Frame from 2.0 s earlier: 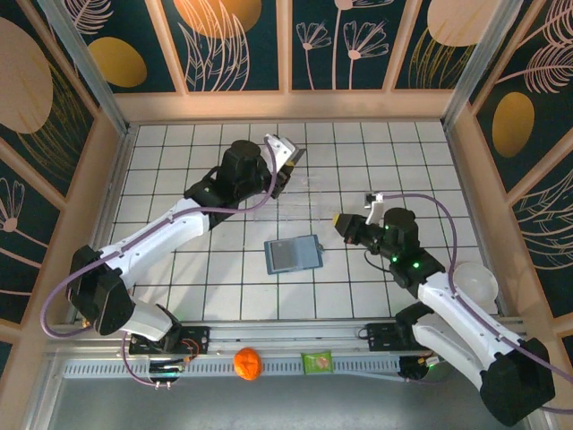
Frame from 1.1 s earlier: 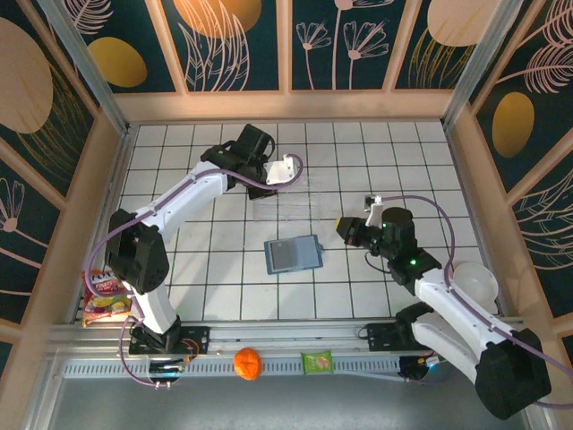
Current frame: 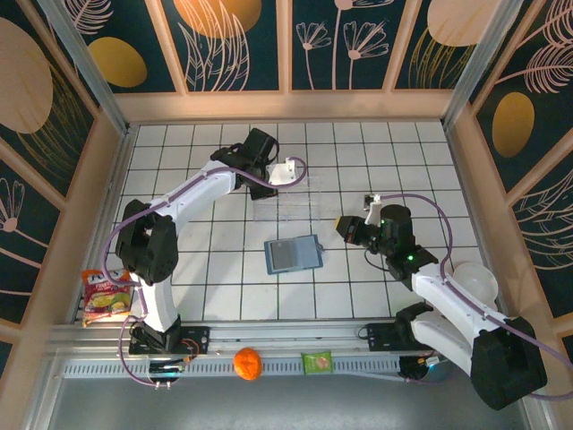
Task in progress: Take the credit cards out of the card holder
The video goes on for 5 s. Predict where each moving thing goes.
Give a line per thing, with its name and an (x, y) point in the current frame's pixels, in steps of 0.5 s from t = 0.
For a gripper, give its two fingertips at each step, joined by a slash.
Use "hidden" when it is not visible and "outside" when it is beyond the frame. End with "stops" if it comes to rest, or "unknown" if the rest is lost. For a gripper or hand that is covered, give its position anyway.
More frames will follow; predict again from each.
robot's left gripper: (272, 186)/(272, 186) (269, 185)/(269, 185) (269, 185)/(269, 185) (268, 187)/(268, 187) (268, 176)/(270, 182) (260, 118)/(275, 133) (222, 161)/(254, 162) (215, 208)/(241, 200) (236, 233)/(250, 229) (259, 246)/(265, 245) (264, 253)/(267, 253)
robot's right gripper: (336, 222)/(336, 222) (336, 221)/(336, 221) (336, 221)/(336, 221) (336, 221)/(337, 221) (336, 220)/(337, 220) (322, 228)/(329, 229) (273, 250)/(286, 244) (273, 261)/(284, 253) (282, 255)/(282, 255) (283, 248)/(283, 248) (285, 246)/(286, 246)

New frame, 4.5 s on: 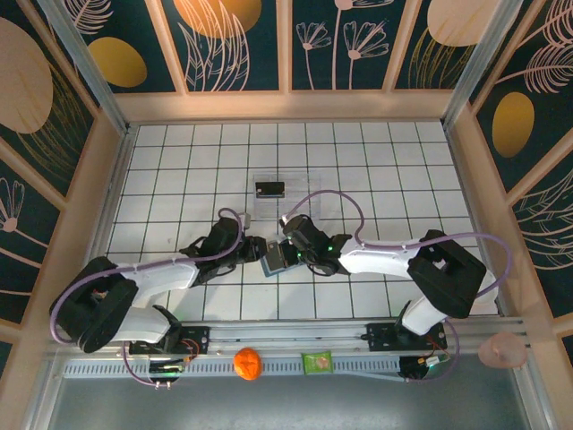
blue card holder: (288, 254) (291, 253) (295, 252) (297, 251) stops
black credit card: (277, 256) (280, 255) (283, 254) (286, 253) stops
robot's left gripper: (259, 246)/(265, 245) (264, 253)/(267, 253) (265, 252)/(267, 252) (264, 245)/(270, 245) (267, 255)/(274, 256) (267, 248)/(277, 250) (272, 246)/(284, 249) (274, 254)/(280, 255) stops
robot's right gripper: (283, 248)/(283, 248) (285, 246)/(285, 246) (308, 242)/(314, 242) (296, 232)/(304, 232) (314, 248)/(316, 248) (312, 254)/(315, 254) (296, 241)/(300, 240) (296, 247)/(300, 247) stops

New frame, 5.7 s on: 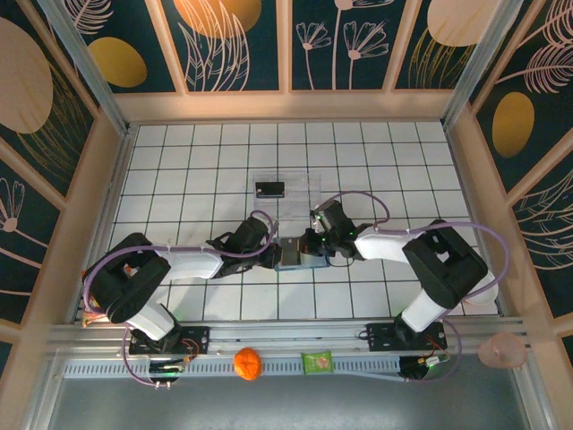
black credit card: (290, 252) (293, 252) (294, 251) (294, 251) (294, 251) (300, 247) (307, 244) (310, 241) (307, 239) (299, 218) (291, 192)
robot's left gripper: (278, 253)/(280, 253) (275, 253)/(279, 254) (279, 245)/(283, 246) (281, 247)/(282, 247) (281, 246)/(282, 246) (281, 247)/(282, 247) (281, 247)/(282, 247) (281, 246)/(283, 246) (278, 235)/(284, 237) (255, 220)/(274, 222) (227, 213)/(255, 211)
robot's right gripper: (300, 247)/(301, 247) (307, 245)/(309, 245) (299, 244)/(304, 244) (299, 246)/(305, 246) (296, 247)/(302, 249) (299, 247)/(299, 247) (310, 246)/(310, 246) (315, 237)/(315, 237) (312, 234)/(312, 234) (310, 224)/(310, 224) (296, 188)/(296, 188)

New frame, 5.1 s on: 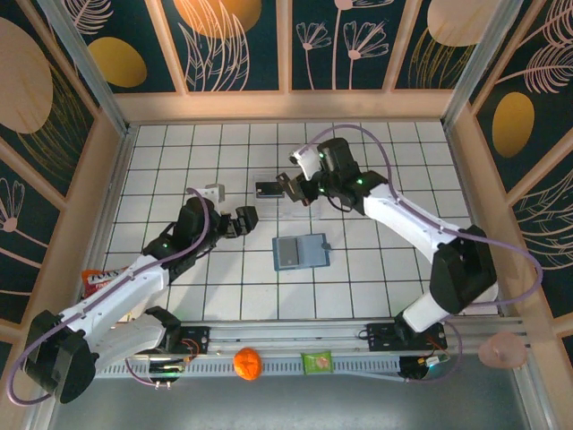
black credit card: (289, 187) (275, 181) (269, 183) stops
robot's left gripper: (225, 214)/(253, 211) (220, 217)/(248, 213) (220, 224)/(247, 220) (218, 225)/(244, 220) (216, 226)/(243, 220) (215, 227)/(242, 221) (215, 227)/(241, 221) (215, 227)/(241, 221) (215, 224)/(241, 217) (214, 231)/(240, 223) (216, 238)/(240, 230)
robot's right gripper: (291, 184)/(292, 184) (276, 180)/(276, 179) (267, 187)/(267, 187) (267, 184)/(267, 184) (269, 185)/(269, 185) (268, 184)/(268, 184) (269, 188)/(269, 188) (266, 185)/(267, 177) (257, 174)/(263, 164) (279, 227)/(289, 222) (273, 260)/(281, 255)

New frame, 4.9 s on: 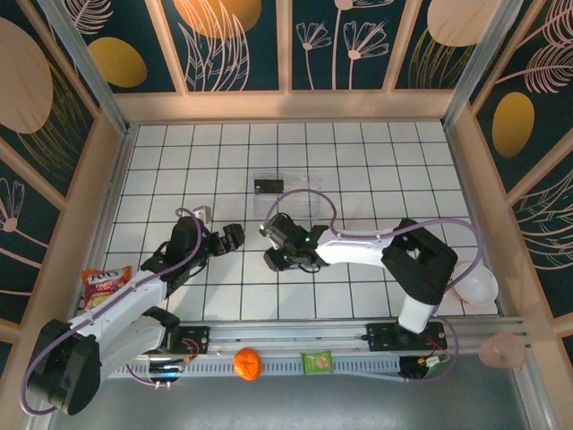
robot's left gripper: (214, 238)/(239, 230) (220, 238)/(243, 231) (228, 239)/(248, 233) (241, 243)/(261, 239) (234, 237)/(258, 233) (235, 237)/(259, 233) (252, 242)/(262, 240) (273, 244)/(273, 244) (277, 251)/(277, 251) stops
robot's right gripper: (271, 260)/(279, 254) (277, 257)/(284, 253) (280, 256)/(280, 256) (282, 245)/(286, 243) (278, 260)/(287, 254) (281, 259)/(287, 255) (288, 254)/(288, 254) (282, 250)/(282, 250) (282, 250)/(282, 250) (298, 251)/(308, 250) (287, 243)/(291, 242)

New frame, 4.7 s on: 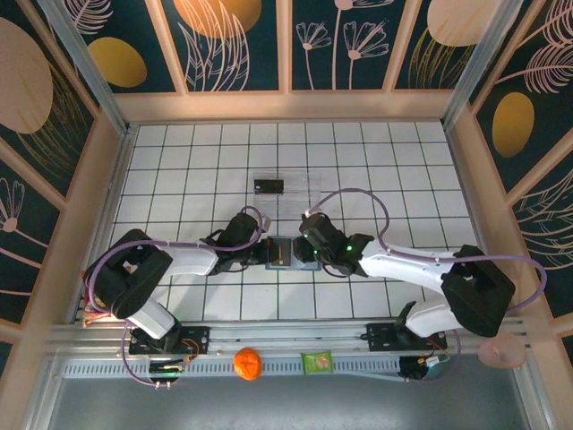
black credit card: (281, 253) (282, 253) (283, 254) (283, 254) (283, 254) (283, 254) (288, 253) (292, 253) (294, 248) (297, 238) (300, 228)
robot's left gripper: (279, 254)/(279, 254) (279, 254)/(279, 254) (279, 255)/(279, 255) (275, 249)/(275, 249) (272, 253)/(272, 253) (273, 253)/(273, 253) (273, 254)/(273, 254) (274, 254)/(274, 254) (275, 254)/(275, 254) (275, 254)/(276, 254) (269, 245)/(277, 246)
robot's right gripper: (297, 246)/(306, 245) (299, 250)/(302, 250) (312, 247)/(315, 247) (290, 252)/(295, 252) (291, 250)/(296, 250) (290, 251)/(294, 251) (296, 250)/(296, 250) (300, 249)/(303, 250) (299, 251)/(303, 252) (307, 248)/(307, 248) (312, 235)/(313, 235)

